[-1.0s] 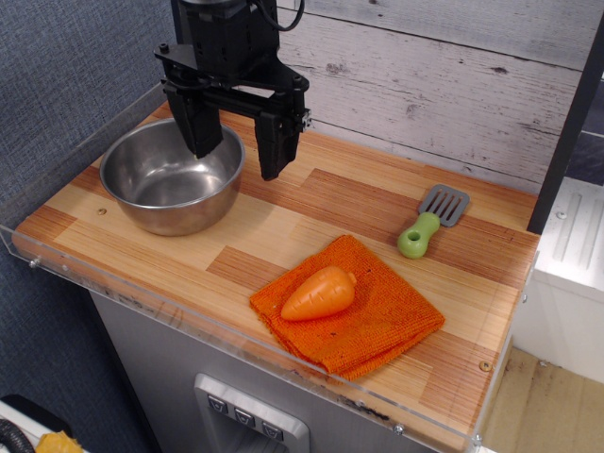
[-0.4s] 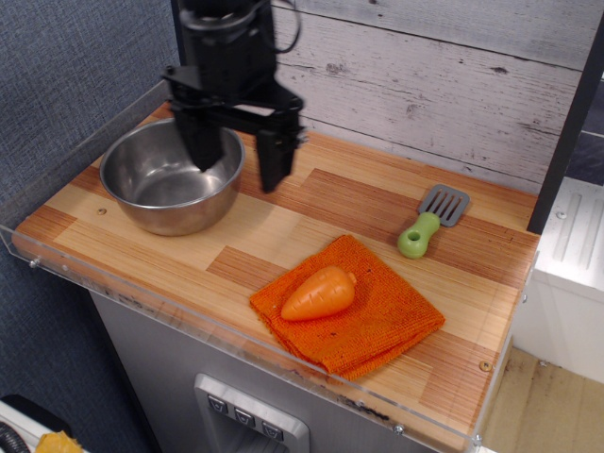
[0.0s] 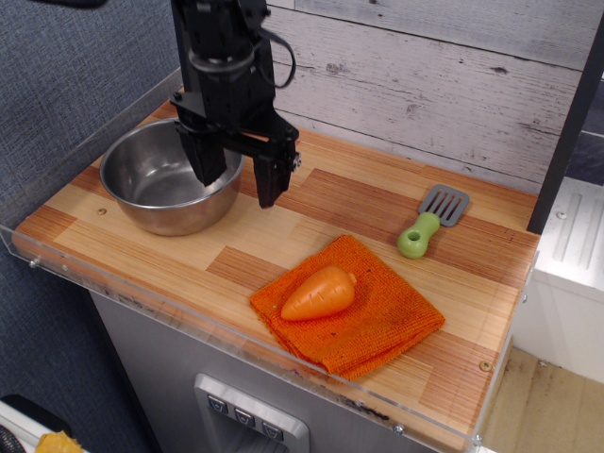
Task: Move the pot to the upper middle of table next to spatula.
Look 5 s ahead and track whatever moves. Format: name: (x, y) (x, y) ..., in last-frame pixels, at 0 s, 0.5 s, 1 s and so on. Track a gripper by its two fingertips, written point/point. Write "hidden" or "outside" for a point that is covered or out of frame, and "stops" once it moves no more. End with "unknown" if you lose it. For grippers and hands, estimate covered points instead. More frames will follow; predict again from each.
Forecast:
steel pot: (173, 176) (172, 175) (171, 176) (157, 173) (214, 117) (303, 132) (316, 157) (317, 165) stops
black gripper: (210, 183)/(267, 207) (208, 215)/(258, 235) (213, 222)/(236, 231) (206, 198)/(216, 204) (263, 139)/(275, 144) (349, 158)/(360, 164) (360, 191)/(370, 196) (351, 195)/(375, 202) (339, 126)/(395, 143) (260, 90)/(331, 109) (228, 120)/(303, 140)

